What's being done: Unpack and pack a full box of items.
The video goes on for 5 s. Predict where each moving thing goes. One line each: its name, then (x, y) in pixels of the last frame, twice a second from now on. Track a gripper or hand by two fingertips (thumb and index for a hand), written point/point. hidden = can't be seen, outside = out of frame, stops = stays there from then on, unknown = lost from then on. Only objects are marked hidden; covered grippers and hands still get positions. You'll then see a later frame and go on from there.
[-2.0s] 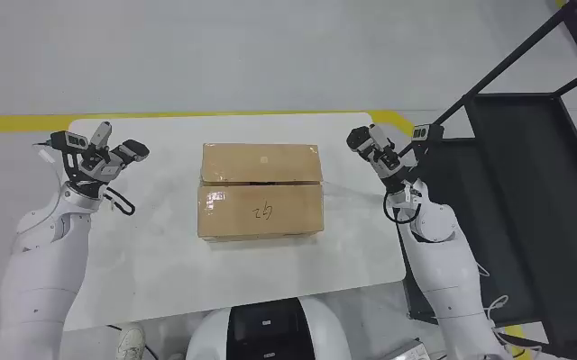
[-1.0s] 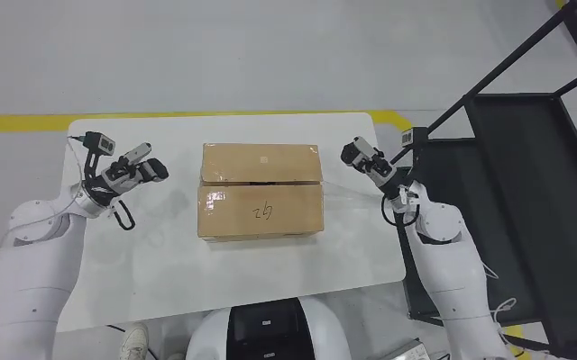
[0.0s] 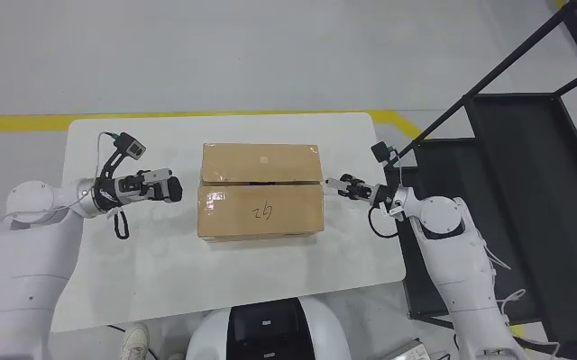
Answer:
robot's left gripper: (185, 188)/(168, 172) (194, 181)/(179, 164) (193, 179)/(175, 159) (199, 182)/(181, 161) (204, 190)/(189, 169) (214, 170)/(194, 147) (228, 136)/(212, 103) (221, 114)/(230, 85) (220, 116)/(236, 91) (230, 116)/(255, 95) (212, 125)/(245, 107)
robot's right gripper: (327, 182)/(339, 183) (317, 197)/(326, 193) (321, 232)/(315, 217) (308, 275)/(301, 253) (296, 298)/(296, 272) (299, 305)/(298, 275) (307, 299)/(302, 270) (314, 297)/(307, 268) (316, 297)/(308, 268) stops

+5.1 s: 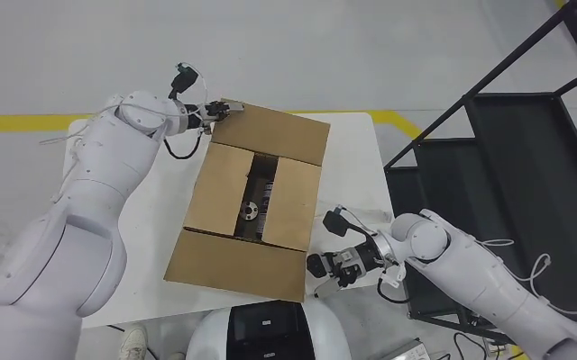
spray can with red cap: (270, 203) (270, 203) (270, 203) (269, 192) stops
robot's left gripper: (212, 125)/(243, 106) (196, 117)/(195, 89) (196, 117)/(194, 90) (196, 117)/(194, 90) (196, 117)/(194, 90) (176, 138)/(171, 112) (190, 155)/(189, 135) (187, 153)/(180, 132) (183, 160)/(174, 146) (177, 148)/(159, 132) (162, 131)/(132, 125)
robot's right gripper: (318, 298)/(308, 267) (309, 300)/(300, 268) (279, 304)/(289, 277) (275, 265)/(295, 247) (283, 263)/(292, 245) (259, 196)/(279, 198) (252, 192)/(276, 195) (242, 194)/(269, 202) (215, 199)/(249, 209) (168, 222)/(201, 212) (143, 237)/(182, 226)

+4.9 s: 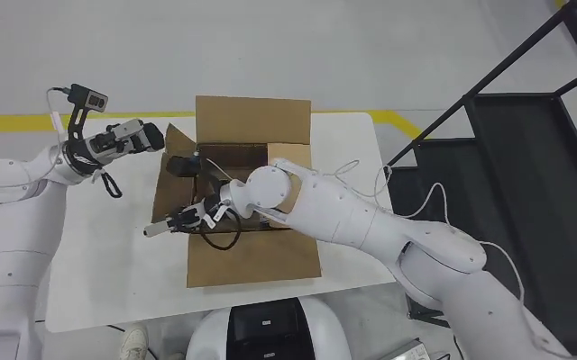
robot's left gripper: (166, 133)/(138, 123) (164, 151)/(154, 131) (174, 165)/(184, 135) (180, 153)/(189, 140) (233, 161)/(243, 165) (242, 158)/(251, 150) (259, 166)/(278, 152) (271, 167)/(295, 157) (294, 174)/(307, 163) (326, 176)/(345, 173) (310, 154)/(323, 144)
robot's right gripper: (144, 234)/(184, 223) (134, 232)/(175, 220) (168, 216)/(200, 207) (238, 205)/(255, 207) (308, 194)/(302, 207) (315, 196)/(306, 211) (313, 195)/(305, 211) (315, 196)/(305, 212) (317, 205)/(306, 217) (332, 210)/(320, 219) (347, 189)/(343, 215)

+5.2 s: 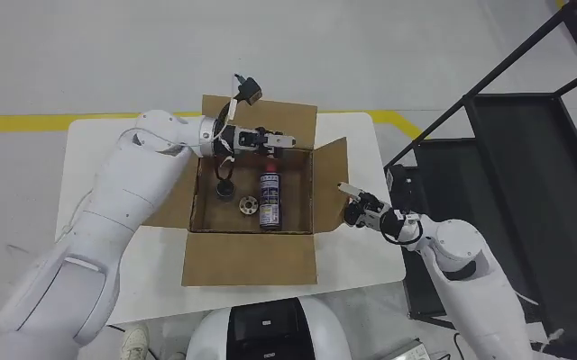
robot's left gripper: (288, 147)/(292, 142) (270, 170)/(270, 167) (264, 162)/(262, 152) (265, 156)/(277, 143) (296, 157)/(312, 153) (322, 164)/(343, 163) (294, 128)/(302, 113) (233, 133)/(225, 120) (211, 145)/(189, 136) (185, 145)/(157, 134) (176, 149)/(141, 139)
robot's right gripper: (339, 184)/(342, 214) (354, 181)/(345, 202) (294, 195)/(305, 203) (282, 191)/(293, 202) (295, 202)/(299, 210) (309, 194)/(314, 208) (314, 186)/(322, 208) (320, 175)/(338, 203) (311, 166)/(333, 191) (267, 171)/(305, 184) (251, 181)/(298, 184)

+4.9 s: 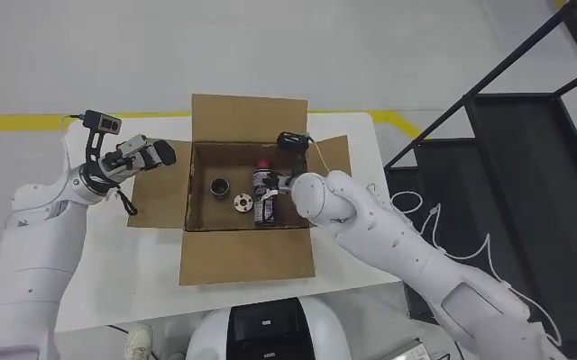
spray can with red cap: (264, 193) (264, 193) (264, 193) (264, 193) (264, 193) (264, 193) (260, 194) (254, 194) (289, 189) (334, 182) (349, 182)
robot's right gripper: (253, 178)/(300, 183) (249, 185)/(297, 185) (252, 187)/(300, 183) (240, 192)/(287, 184) (239, 195)/(284, 189) (248, 196)/(275, 192) (245, 199)/(269, 195) (234, 198)/(261, 192) (251, 186)/(277, 177) (319, 183)/(337, 174) (340, 185)/(354, 178)

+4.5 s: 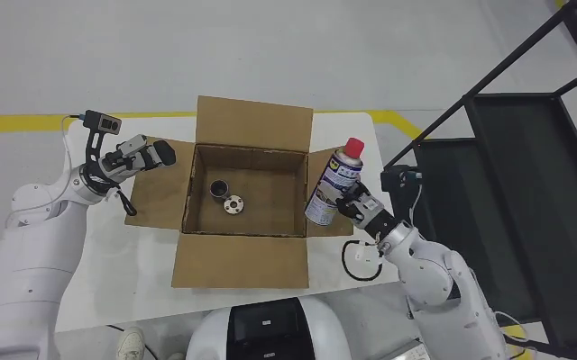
spray can with red cap: (334, 182) (349, 182) (372, 177) (432, 150) (408, 153) (400, 154) (392, 155) (387, 151) (384, 151) (383, 154) (381, 159)
robot's right gripper: (319, 183)/(337, 174) (340, 185)/(354, 178) (368, 172)/(378, 165) (420, 140)/(436, 148) (397, 143)/(417, 151) (397, 143)/(417, 152) (380, 147)/(403, 152) (378, 142)/(400, 148) (374, 143)/(396, 149) (370, 147)/(392, 153) (360, 150)/(400, 159)

